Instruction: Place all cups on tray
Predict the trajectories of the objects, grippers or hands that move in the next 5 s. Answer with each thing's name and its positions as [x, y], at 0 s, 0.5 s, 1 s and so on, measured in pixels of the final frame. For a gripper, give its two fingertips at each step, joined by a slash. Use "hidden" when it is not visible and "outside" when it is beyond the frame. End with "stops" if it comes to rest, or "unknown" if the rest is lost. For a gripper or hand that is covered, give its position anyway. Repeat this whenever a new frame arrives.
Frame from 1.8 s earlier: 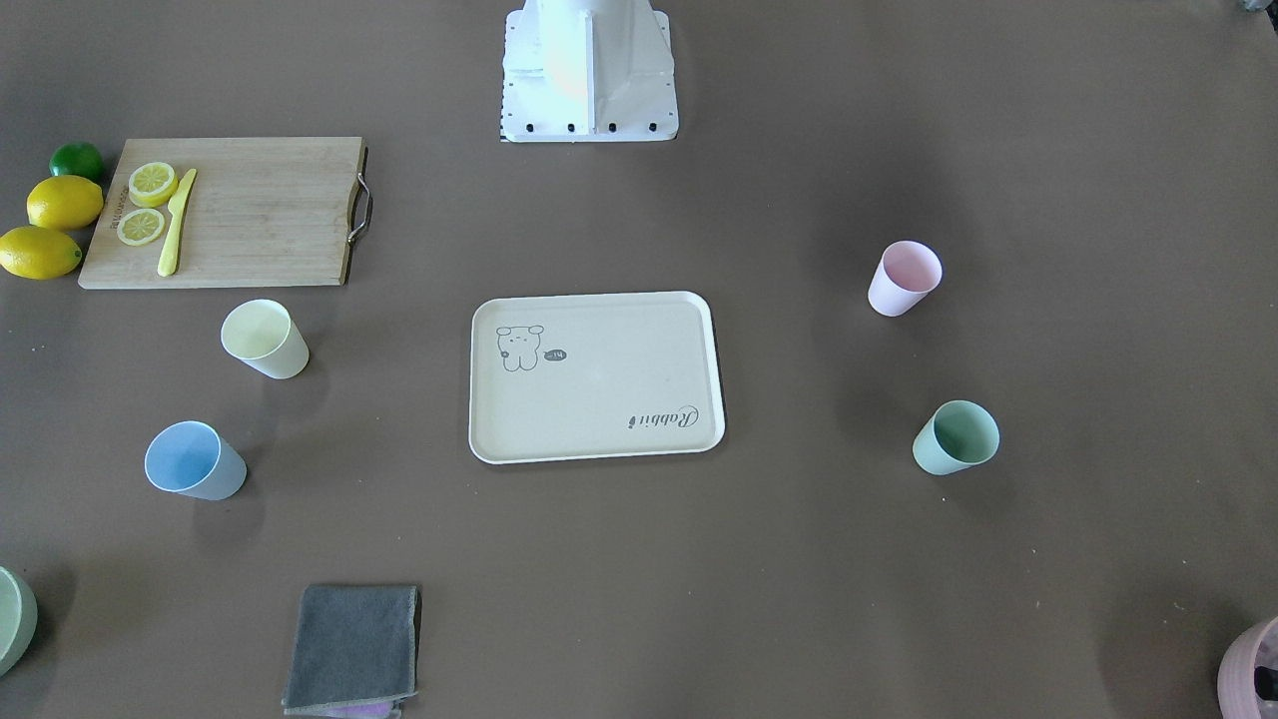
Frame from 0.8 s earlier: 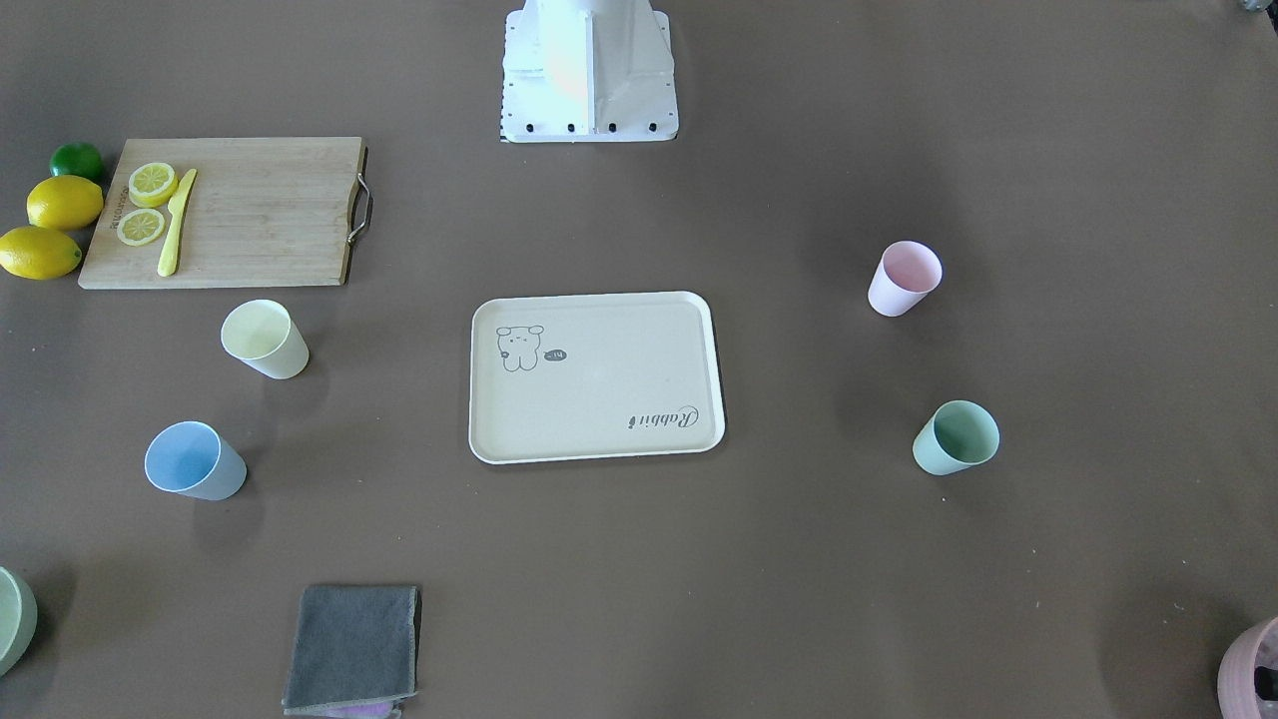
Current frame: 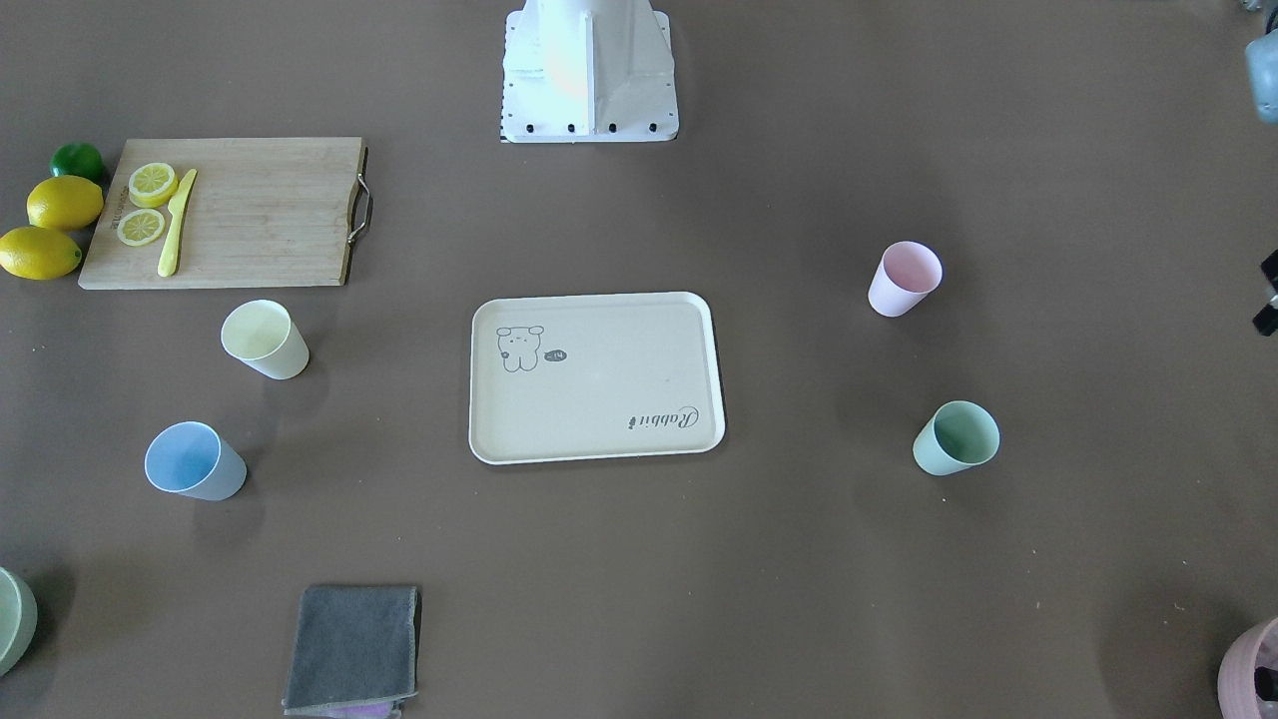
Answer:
green cup: [956, 437] [956, 437] [956, 437] [956, 437] [901, 427] [810, 409] [725, 394] [702, 396] [681, 397] stops
robot's left gripper: outside/[1263, 331] [1199, 402]/[1112, 383] [1084, 441]/[1007, 429] [1033, 448]/[972, 438] [980, 443]/[977, 443] [915, 440]/[912, 440] [755, 392]/[753, 391] [710, 392]/[707, 392] [718, 390]/[685, 388] [766, 394]/[688, 384] [809, 397]/[729, 385]
robot's right gripper: outside [15, 351]/outside [90, 379]/[2, 376] [95, 381]/[7, 377] [91, 396]/[4, 392] [104, 426]/[25, 420] [128, 429]/[52, 423] [138, 429]/[62, 422] [164, 433]/[91, 425] [164, 451]/[91, 444] [168, 454]/[133, 449]

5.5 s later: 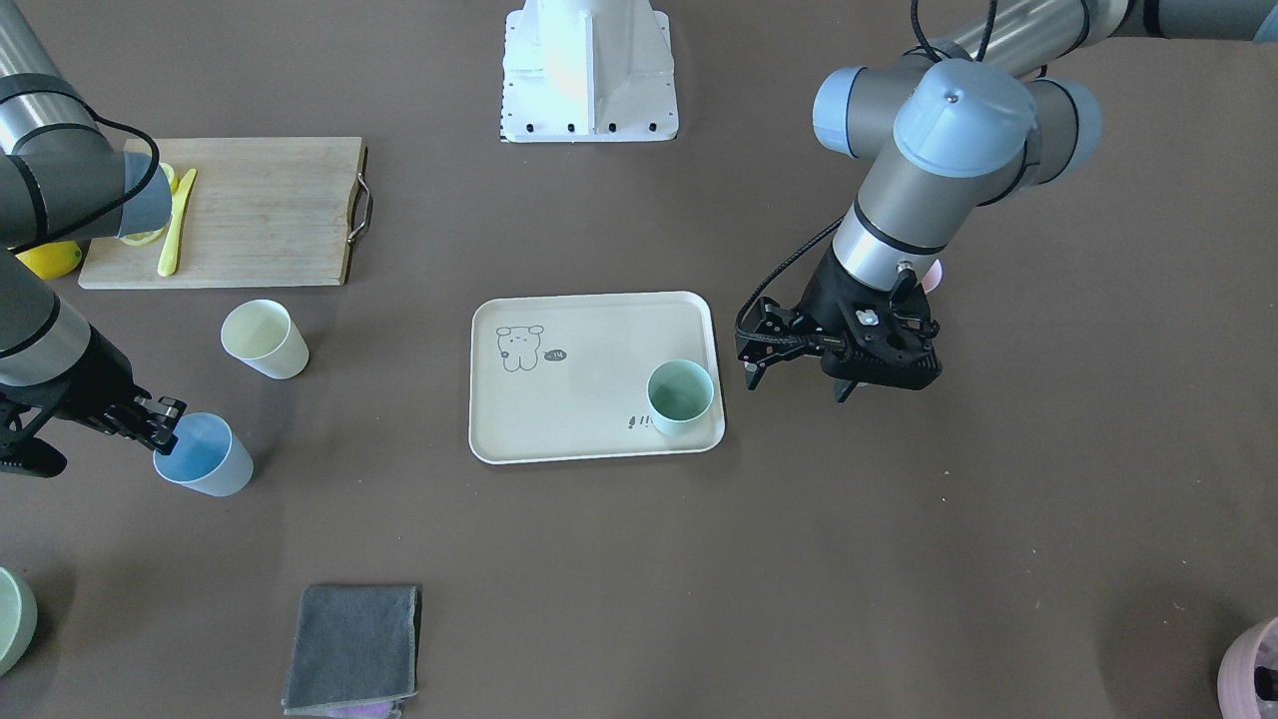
blue cup: [202, 455] [311, 433] [420, 410] [513, 392] [535, 397] stops
pink cup: [905, 278] [905, 278] [905, 278] [905, 278] [905, 278] [905, 278] [901, 277] [896, 275] [881, 274] [791, 280] [722, 293]
robot's left gripper: [835, 395]/[754, 383] [959, 381]/[876, 365] [1044, 336]/[962, 319] [1055, 328]/[973, 311] [1060, 326]/[978, 311] [1071, 310]/[994, 297] [1007, 287]/[940, 277] [964, 286]/[911, 280] [915, 276]/[913, 276] [826, 278]/[824, 278] [735, 293]/[733, 293]
robot's right gripper: [171, 447]/[169, 446] [229, 444]/[227, 443] [390, 405]/[387, 404] [492, 374]/[490, 374] [518, 389]/[503, 385] [488, 386]/[417, 370] [351, 375]/[271, 364] [263, 356]/[179, 350] [216, 346]/[133, 340] [186, 332]/[106, 325] [222, 325]/[145, 318]

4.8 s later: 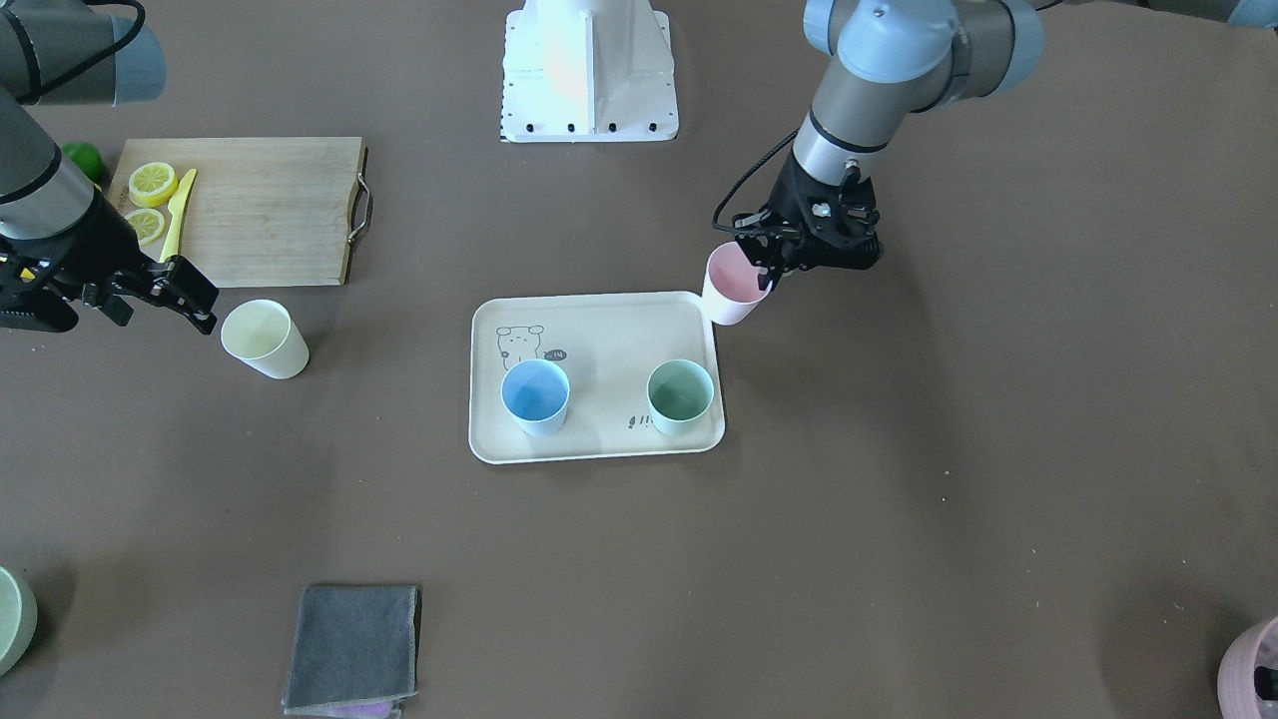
pink cup: [737, 284] [700, 307] [676, 325] stops
cream cup: [264, 340] [264, 340] [264, 340] [264, 340] [264, 340] [311, 326] [372, 310] [436, 309] [500, 308] [528, 308] [527, 309]
robot's left gripper: [769, 285]/[768, 285] [709, 307]/[707, 307] [703, 326]/[700, 326] [737, 306]/[679, 302] [807, 300]/[725, 291] [906, 315]/[817, 303] [1111, 330]/[1017, 310] [1276, 323]/[1187, 301] outside/[1224, 281] stops
robot's right gripper: [208, 327]/[130, 320] [234, 325]/[157, 318] [248, 326]/[172, 320] [259, 324]/[187, 317] [263, 325]/[220, 318] [268, 319]/[265, 318] [354, 296]/[350, 295] [452, 281]/[449, 280] [497, 290]/[494, 289] [518, 301]/[495, 297] [500, 313]/[430, 301]

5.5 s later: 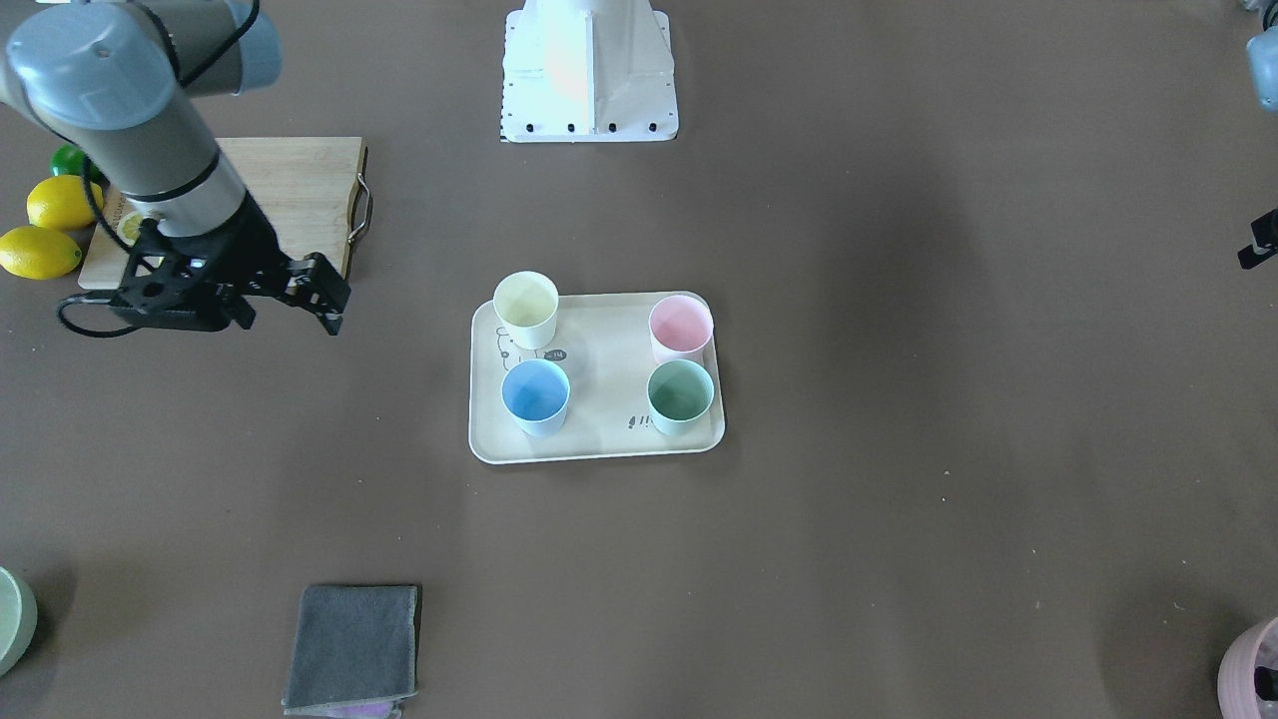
robot's left gripper: outside/[1244, 262] outside outside outside stops
robot's right gripper: [339, 327]/[260, 322] [101, 325]/[10, 331] outside outside outside stops

